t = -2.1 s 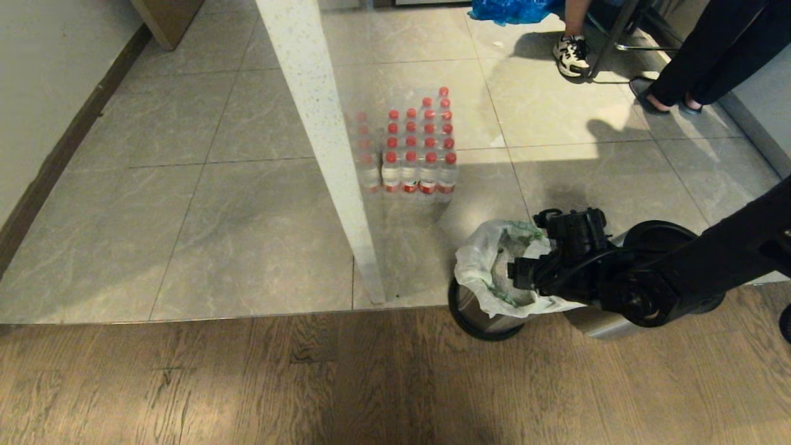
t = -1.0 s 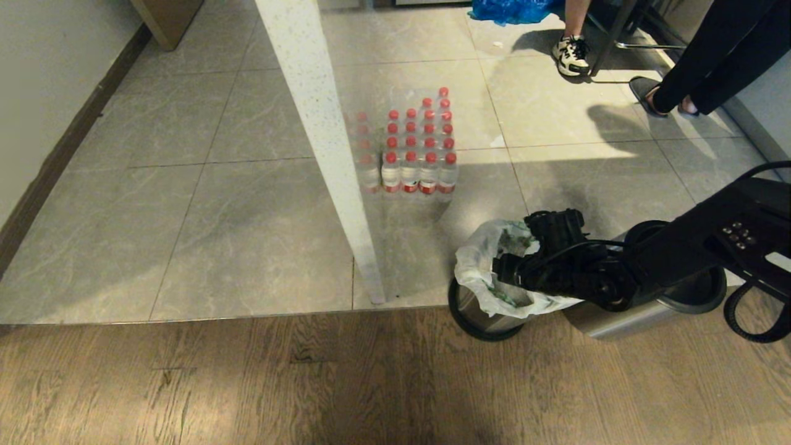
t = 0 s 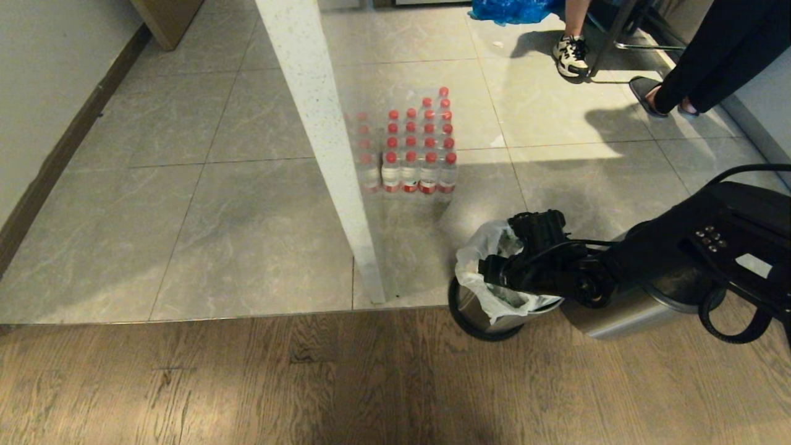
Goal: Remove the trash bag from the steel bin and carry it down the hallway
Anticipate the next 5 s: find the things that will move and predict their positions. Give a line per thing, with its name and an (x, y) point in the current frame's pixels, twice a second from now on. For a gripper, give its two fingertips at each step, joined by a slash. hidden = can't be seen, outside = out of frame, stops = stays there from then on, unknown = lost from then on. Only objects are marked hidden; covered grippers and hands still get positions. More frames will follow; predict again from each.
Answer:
robot's right gripper: (467, 265)/(510, 275) (462, 265)/(505, 274) (463, 271)/(507, 277) (472, 265)/(517, 268) (478, 256)/(525, 260) (479, 268)/(526, 270) (468, 289)/(515, 289) (473, 302)/(520, 296) (471, 284)/(518, 278) (469, 269)/(516, 265) (473, 267)/(520, 265)

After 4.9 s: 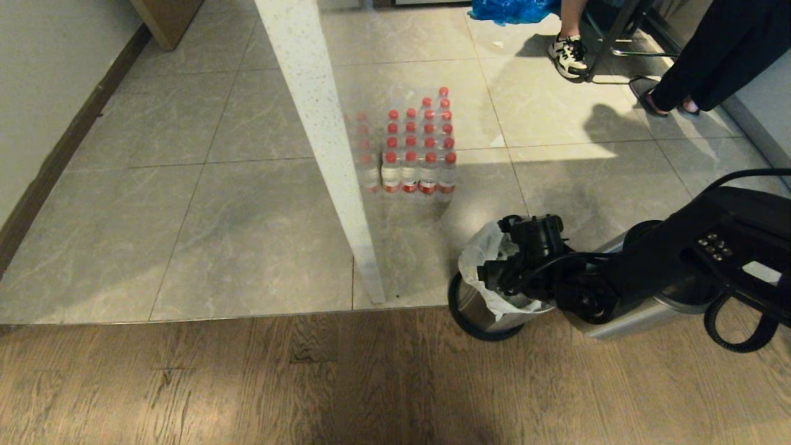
robot's right gripper: (471, 267)/(518, 265) (492, 266)/(541, 262) (512, 262)/(563, 260) (532, 268)/(586, 272) (526, 274)/(577, 284) (522, 272)/(571, 282) (521, 264)/(570, 275) (511, 262)/(559, 272) (501, 266)/(547, 275) (491, 266)/(535, 276) (485, 267)/(528, 277)

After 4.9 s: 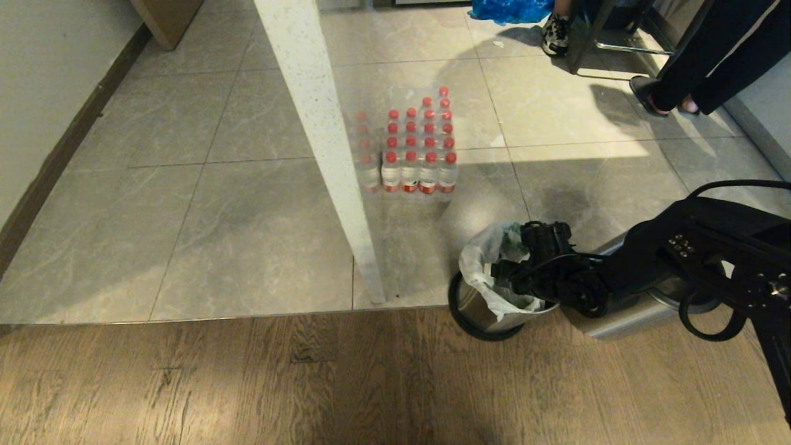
white plastic trash bag with green print: (506, 269) (505, 269) (504, 269) (503, 268) (506, 267) (524, 248) (543, 230) (586, 192) (679, 222) (705, 378) (713, 406)
robot's right gripper: (485, 266)/(528, 276) (483, 267)/(526, 277) (479, 277)/(519, 285) (494, 280)/(506, 282) (502, 276)/(503, 276) (523, 260)/(524, 261) (559, 231)/(560, 232) (630, 179)/(631, 179) (754, 207)/(755, 207) outside outside

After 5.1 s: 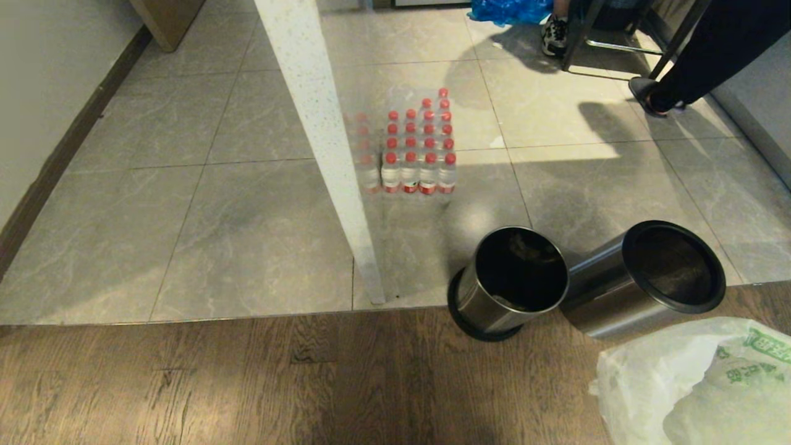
white plastic trash bag with green print: (714, 412) (714, 412) (713, 412) (714, 413) (715, 415) (717, 417) (718, 421) (719, 424) stops

